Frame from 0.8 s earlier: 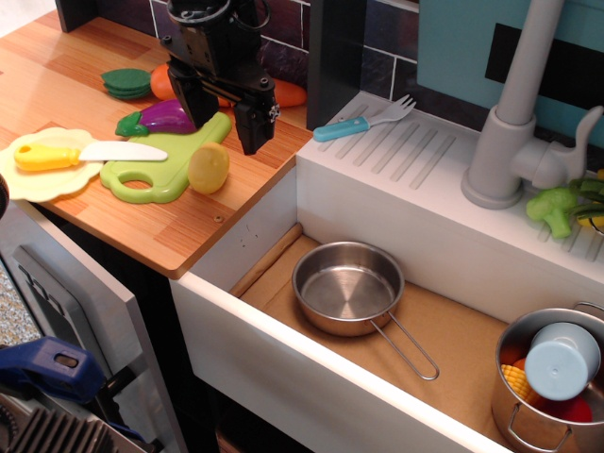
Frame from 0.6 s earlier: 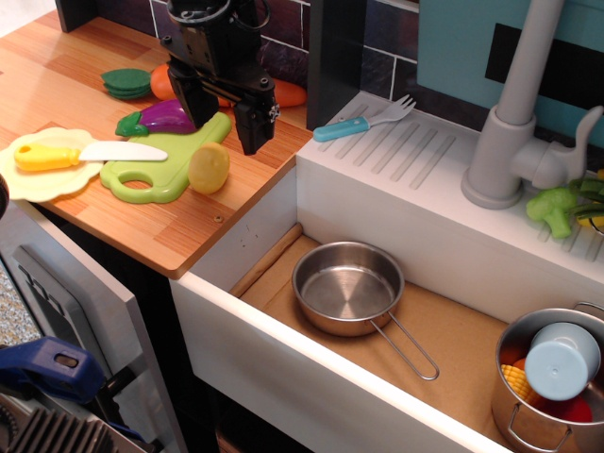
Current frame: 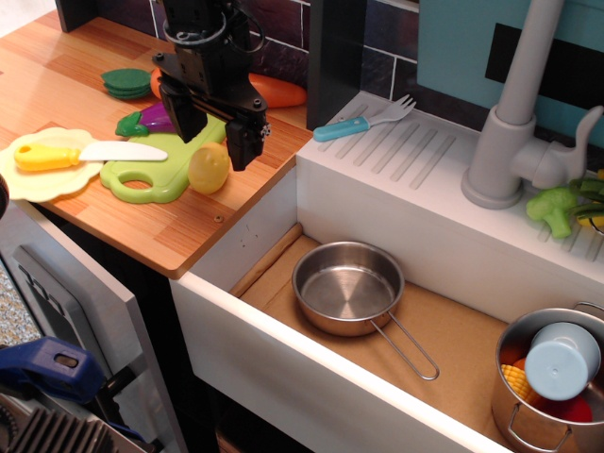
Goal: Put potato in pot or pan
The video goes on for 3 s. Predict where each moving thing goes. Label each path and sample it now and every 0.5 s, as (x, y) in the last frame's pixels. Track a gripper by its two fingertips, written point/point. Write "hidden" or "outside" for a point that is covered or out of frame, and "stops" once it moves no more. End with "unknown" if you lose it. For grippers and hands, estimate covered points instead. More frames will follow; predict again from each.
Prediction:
yellow toy potato: (209, 168) (209, 168) (209, 168) (209, 172) (257, 169) (305, 183) (336, 232)
black robot gripper: (186, 142)/(239, 170) (182, 147)/(236, 173) (183, 161)/(235, 184) (189, 169)/(232, 187) (238, 166)/(280, 183) (286, 181)/(330, 196) (310, 198)/(362, 210)

